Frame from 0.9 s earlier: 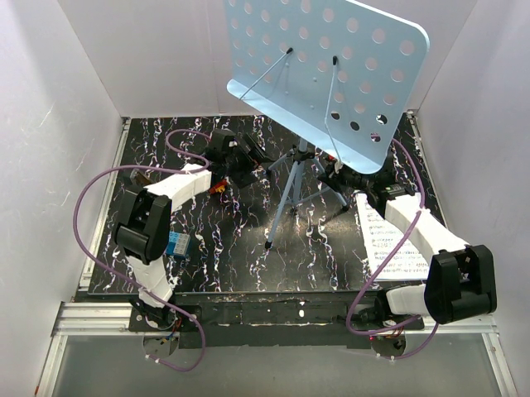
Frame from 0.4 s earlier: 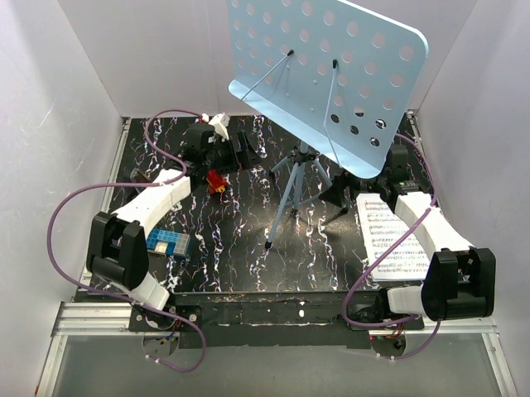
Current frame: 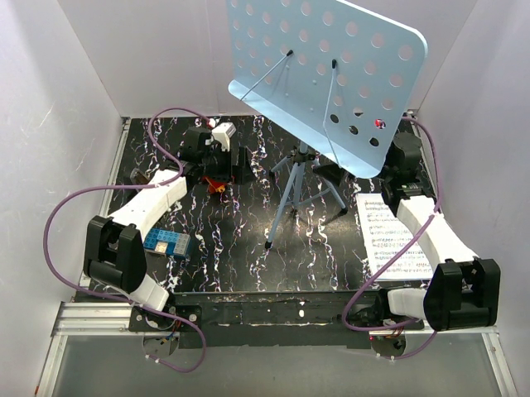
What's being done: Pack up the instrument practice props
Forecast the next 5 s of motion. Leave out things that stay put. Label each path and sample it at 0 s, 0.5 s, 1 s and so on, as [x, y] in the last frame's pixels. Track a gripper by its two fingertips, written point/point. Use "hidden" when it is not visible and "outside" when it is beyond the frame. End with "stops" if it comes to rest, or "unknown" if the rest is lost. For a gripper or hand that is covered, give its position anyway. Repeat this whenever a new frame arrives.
light blue music stand: [322, 106] [322, 106] [322, 106] [317, 101] [312, 98] [311, 98] [313, 95] [306, 112] [297, 142] [289, 168] [287, 176]
left gripper: [251, 182]/[254, 176] [248, 189]/[253, 184] [252, 192]/[258, 187] [269, 184]/[278, 173] [282, 178]/[291, 164] [289, 175]/[293, 167] [271, 197]/[277, 188] [253, 227]/[259, 221] [251, 256]/[257, 248] [252, 266]/[257, 258] [253, 266]/[259, 258]
right gripper: [322, 178]/[313, 170] [306, 162]/[298, 154] [294, 150]/[288, 142] [293, 149]/[293, 140] [293, 149]/[296, 139] [291, 147]/[294, 137] [286, 137]/[284, 129] [283, 148]/[280, 140] [279, 172]/[277, 165] [279, 189]/[276, 181] [287, 197]/[281, 185]

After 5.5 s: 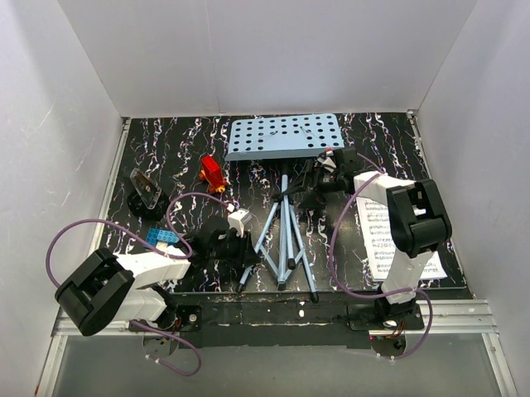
left gripper: [255, 265]/[261, 258] [267, 255]/[277, 247] [257, 256]/[266, 248] [247, 258]/[255, 251] [249, 261]/[256, 254] [251, 263]/[257, 257] [253, 266]/[258, 260] [255, 270]/[263, 265] [256, 265]/[265, 261] [252, 239]/[264, 233] [239, 200]/[251, 191]
right gripper: [296, 206]/[287, 189] [315, 208]/[301, 198] [301, 219]/[292, 208] [287, 230]/[283, 218] [287, 225]/[280, 216] [288, 220]/[276, 214] [289, 214]/[273, 212] [289, 215]/[274, 214] [291, 217]/[274, 218] [297, 211]/[278, 211] [323, 183]/[313, 179]

